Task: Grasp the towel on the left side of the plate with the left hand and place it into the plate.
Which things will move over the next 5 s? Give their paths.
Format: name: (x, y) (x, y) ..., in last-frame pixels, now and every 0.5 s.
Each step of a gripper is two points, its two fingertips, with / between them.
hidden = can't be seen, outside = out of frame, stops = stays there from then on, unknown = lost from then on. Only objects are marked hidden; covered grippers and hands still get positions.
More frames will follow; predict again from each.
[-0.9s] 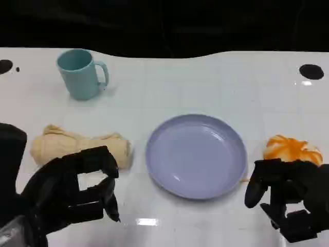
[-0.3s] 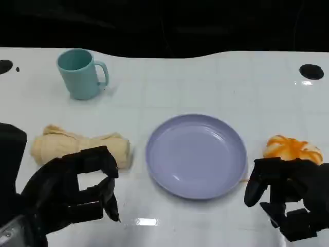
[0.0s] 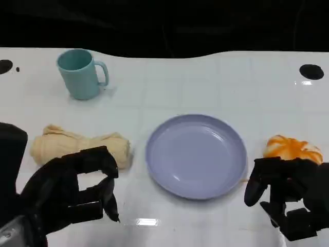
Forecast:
rolled beige towel: (81, 149) (81, 149) (81, 149) (81, 149) (81, 149) (81, 149) (83, 153) (93, 132) (122, 113) (168, 123) (187, 145)
left gripper: (112, 178)/(117, 177) (110, 175)/(114, 173) (119, 169)/(130, 131) (105, 172)/(118, 119) (94, 174)/(108, 115) (93, 169)/(104, 131) (92, 169)/(105, 138) (102, 150)/(114, 115) (130, 134)/(144, 95) (176, 143)/(190, 106) (193, 162)/(208, 128)
right gripper: (261, 202)/(249, 205) (261, 202)/(249, 205) (259, 203)/(247, 206) (256, 204)/(244, 206) (254, 204)/(241, 207) (253, 204)/(240, 207) (253, 204)/(240, 207) (251, 202)/(239, 205) (249, 201)/(237, 203) (262, 204)/(250, 207) (270, 200)/(258, 204)

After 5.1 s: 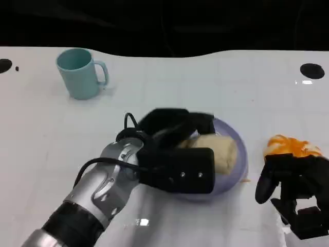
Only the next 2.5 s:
rolled beige towel: (190, 149) (196, 149) stops
left gripper: (195, 166)/(210, 132) (189, 168)/(214, 127) (183, 165)/(199, 121) (145, 157)/(167, 152) (129, 170)/(144, 167) (113, 183)/(121, 183)
right gripper: (271, 199)/(260, 203) (271, 200)/(259, 204) (266, 202)/(254, 205) (263, 203)/(251, 206) (264, 204)/(253, 207) (265, 205)/(254, 208)

